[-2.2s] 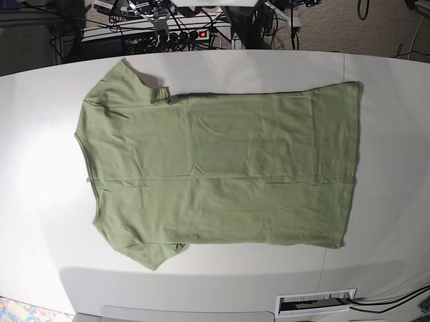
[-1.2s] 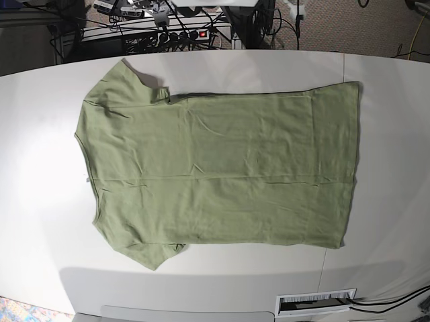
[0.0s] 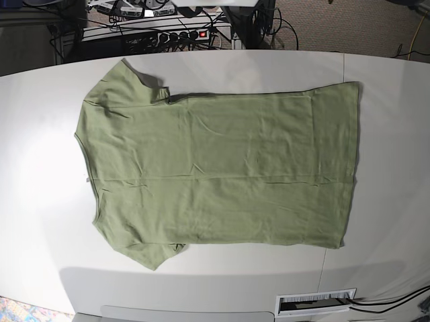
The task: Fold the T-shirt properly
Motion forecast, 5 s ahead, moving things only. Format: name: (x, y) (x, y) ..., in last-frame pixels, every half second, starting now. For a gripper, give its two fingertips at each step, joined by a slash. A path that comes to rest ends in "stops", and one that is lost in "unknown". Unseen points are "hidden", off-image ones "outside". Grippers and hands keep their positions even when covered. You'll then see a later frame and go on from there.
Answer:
robot's left gripper: outside outside (332, 12)/(331, 11) (337, 32)/(336, 31) (335, 73)/(334, 73) (326, 75)/(322, 67) (340, 89)/(337, 81) (340, 96)/(337, 87) (338, 92)/(336, 84) (338, 94)/(336, 85) (335, 87)/(333, 78)
robot's right gripper: outside (111, 8)/(110, 9) (110, 23)/(110, 24) (105, 40)/(105, 41) (97, 54)/(96, 55) (97, 58)/(94, 61) (97, 58)/(93, 62) (96, 58)/(92, 62) (90, 61)/(87, 65) (85, 66)/(81, 70) (84, 66)/(80, 70)

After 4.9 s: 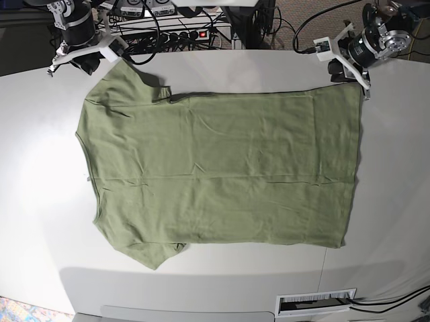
green T-shirt: (214, 167) (213, 167) (213, 167) (213, 167) (213, 166) (213, 166) (213, 167) (214, 163) (217, 145) (220, 149) (223, 153)
robot's left gripper: (331, 84)/(329, 76) (339, 96)/(337, 88) (343, 101)/(342, 100) (340, 98)/(340, 97) (340, 98)/(339, 97) (339, 98)/(339, 97) (339, 98)/(339, 97) (339, 96)/(339, 95) (343, 67)/(343, 66) (358, 85)/(358, 84) (357, 135)/(356, 134)
robot's right gripper: (85, 66)/(81, 70) (84, 66)/(80, 70) (75, 70)/(72, 74) (94, 55)/(83, 71) (103, 53)/(92, 69) (111, 59)/(99, 75) (118, 67)/(107, 81) (111, 72)/(110, 72) (110, 51)/(109, 52) (86, 57)/(86, 58) (91, 88)/(91, 89)

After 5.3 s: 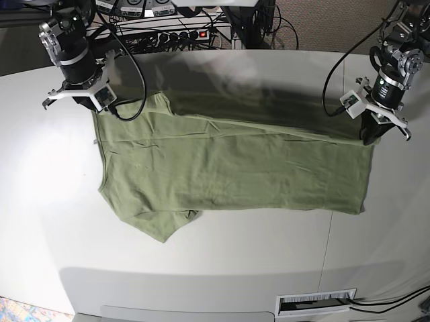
green T-shirt: (224, 155) (221, 155) (217, 154) (214, 154) (214, 154) (214, 154) (214, 154) (214, 154) (210, 144) (210, 127) (211, 118)
robot's left gripper: (363, 146)/(362, 145) (360, 143)/(359, 142) (361, 143)/(358, 141) (363, 146)/(356, 138) (361, 150)/(354, 142) (320, 136)/(320, 136) (313, 131)/(313, 131) (312, 119)/(312, 119) (305, 97)/(305, 97) (306, 74)/(306, 73) (319, 83)/(319, 83)
robot's right gripper: (94, 104)/(93, 105) (91, 117)/(90, 117) (89, 124)/(88, 124) (89, 121)/(79, 127) (96, 133)/(84, 139) (102, 135)/(101, 135) (107, 134)/(107, 134) (109, 120)/(109, 121) (105, 107)/(105, 107) (102, 84)/(101, 84) (95, 92)/(95, 93)

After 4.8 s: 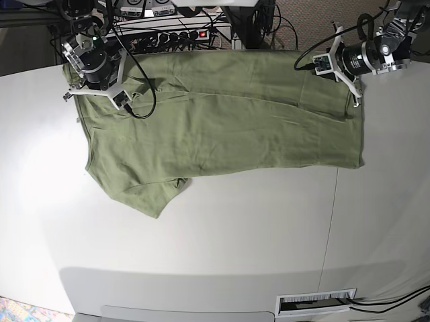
green T-shirt: (210, 117) (214, 120) (214, 120) (214, 120) (214, 120) (214, 120) (214, 120) (213, 122) (212, 123) (214, 123) (217, 124)
robot's left gripper: (314, 72)/(313, 72) (315, 105)/(315, 105) (335, 163)/(329, 156) (357, 183)/(348, 174) (356, 182)/(347, 174) (363, 183)/(354, 176) (360, 178)/(350, 172) (353, 183)/(353, 183) (349, 185)/(348, 184) (358, 187)/(357, 187) (368, 187)/(368, 187)
robot's right gripper: (103, 84)/(103, 84) (94, 103)/(93, 104) (99, 117)/(99, 117) (114, 134)/(109, 137) (114, 134)/(109, 137) (114, 134)/(109, 137) (114, 134)/(109, 137) (111, 135)/(106, 137) (96, 157)/(90, 159) (119, 197)/(108, 200) (115, 192)/(105, 195)

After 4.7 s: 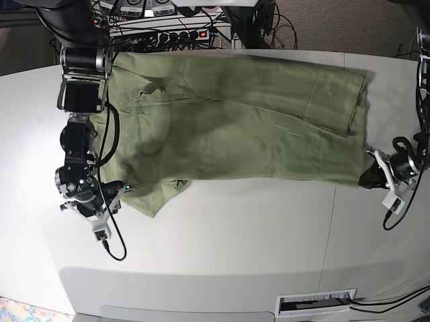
green T-shirt: (214, 123) (218, 125) (218, 125) (218, 126) (221, 130) (223, 131) (220, 125) (222, 113) (220, 110) stops
robot's left gripper: (361, 187)/(361, 187) (369, 187)/(368, 187) (369, 187)/(368, 187) (369, 188)/(368, 188) (373, 190)/(373, 189) (382, 182)/(381, 181) (381, 154)/(381, 154) (376, 127)/(375, 126) (373, 112)/(372, 112) (375, 100)/(374, 100) (377, 95)/(376, 95)
robot's right gripper: (113, 202)/(102, 205) (118, 190)/(108, 193) (116, 188)/(115, 188) (110, 198)/(109, 198) (117, 202)/(116, 202) (123, 187)/(122, 187) (121, 168)/(120, 168) (103, 155)/(102, 155) (99, 155)/(98, 155) (93, 155)/(92, 155) (94, 144)/(93, 144)

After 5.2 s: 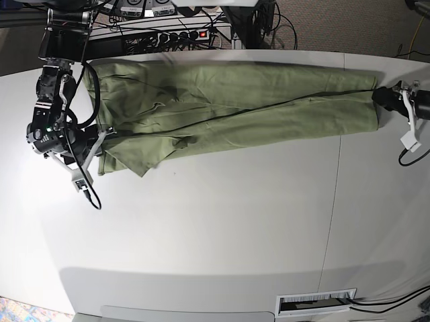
green T-shirt: (219, 108) (219, 108) (219, 108) (219, 108) (218, 107) (220, 110) (240, 121) (248, 122) (253, 134) (246, 137) (238, 130)
robot's left gripper: (379, 105)/(372, 100) (383, 120)/(375, 115) (366, 118)/(357, 111) (367, 113)/(358, 106) (340, 110)/(334, 106) (344, 119)/(343, 118) (364, 140)/(362, 140) (356, 140)/(355, 139) (379, 174)/(377, 173) (380, 165)/(379, 163) (360, 166)/(358, 165)
robot's right gripper: (100, 143)/(91, 147) (121, 149)/(110, 152) (130, 139)/(129, 139) (130, 133)/(130, 134) (131, 131)/(130, 131) (133, 135)/(132, 136) (161, 145)/(161, 145) (171, 145)/(171, 145) (154, 148)/(154, 148) (145, 144)/(145, 144) (155, 142)/(155, 143)

